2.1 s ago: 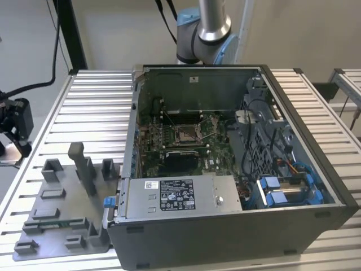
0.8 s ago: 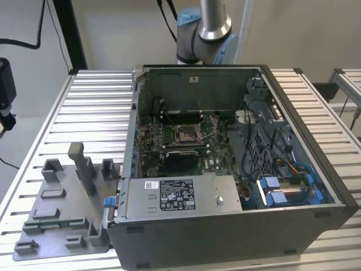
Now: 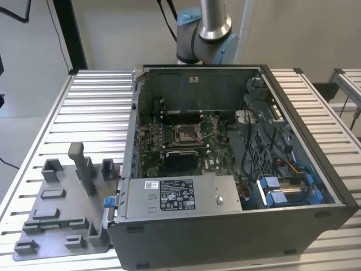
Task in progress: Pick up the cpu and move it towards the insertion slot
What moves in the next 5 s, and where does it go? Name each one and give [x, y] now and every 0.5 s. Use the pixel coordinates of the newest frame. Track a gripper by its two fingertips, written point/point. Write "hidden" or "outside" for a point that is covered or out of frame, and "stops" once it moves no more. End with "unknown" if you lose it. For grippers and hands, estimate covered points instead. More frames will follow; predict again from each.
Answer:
square silver CPU chip: hidden hidden hidden hidden hidden hidden [6, 90] [15, 90] [28, 89] [41, 87] [51, 87]
black two-finger gripper: [0, 106]/[0, 106] [0, 97]/[0, 98] outside outside outside outside [0, 93]/[24, 93] [5, 92]/[33, 92] [17, 90]/[46, 90] [29, 89]/[58, 89] [39, 88]/[68, 88]

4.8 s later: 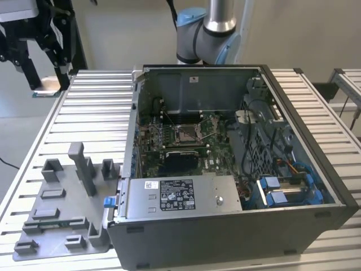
square silver CPU chip: [48, 87] [56, 87] [62, 86] [66, 86] [72, 85] [77, 85] [82, 85] [88, 85] [94, 85] [99, 85] [105, 86]
black two-finger gripper: [36, 89]/[65, 89] [44, 88]/[72, 88] [50, 88]/[78, 88] [54, 88]/[82, 88] [60, 87]/[87, 88] [65, 87]/[92, 88] [70, 87]/[97, 88] [76, 87]/[102, 88] [81, 88]/[108, 88] [87, 88]/[113, 88] [93, 88]/[119, 88]

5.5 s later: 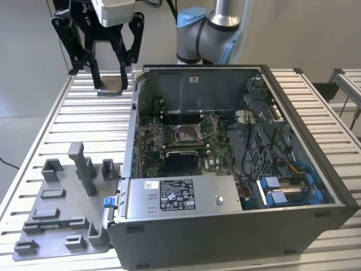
square silver CPU chip: [111, 86] [114, 86] [121, 86] [129, 86] [139, 86] [147, 86] [155, 87] [163, 87] [171, 87] [174, 87] [178, 87]
black two-finger gripper: [98, 88]/[125, 88] [102, 88]/[128, 88] [108, 88]/[135, 88] [116, 88]/[142, 89] [126, 89]/[152, 89] [134, 89]/[160, 89] [142, 89]/[168, 89] [150, 89]/[175, 90] [159, 89]/[183, 90] [162, 90]/[187, 90] [166, 90]/[190, 90]

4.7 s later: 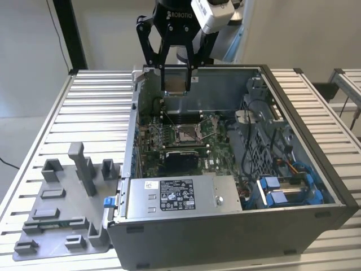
square silver CPU chip: [175, 87] [180, 87] [184, 87] [186, 87] [188, 87] [190, 86] [192, 86] [191, 82] [191, 79] [190, 76] [189, 73]
black two-finger gripper: [163, 90]/[188, 90] [168, 90]/[192, 90] [171, 90]/[195, 90] [174, 89]/[198, 90] [176, 89]/[200, 90] [178, 89]/[202, 89] [180, 88]/[203, 88] [179, 85]/[203, 85] [179, 81]/[202, 81] [178, 78]/[201, 79] [178, 76]/[201, 76]

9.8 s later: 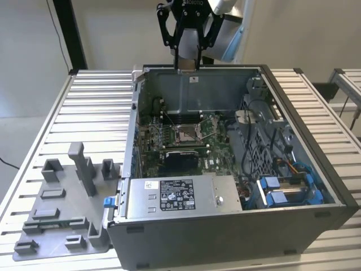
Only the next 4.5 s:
square silver CPU chip: [187, 66] [187, 66] [186, 67] [186, 69] [186, 71] [186, 73] [187, 75] [190, 75] stops
black two-finger gripper: [176, 69]/[197, 69] [176, 69]/[197, 69] [176, 70]/[197, 70] [175, 71]/[196, 72] [176, 73]/[196, 74] [176, 75]/[196, 76] [178, 77]/[197, 77] [181, 77]/[199, 78] stops

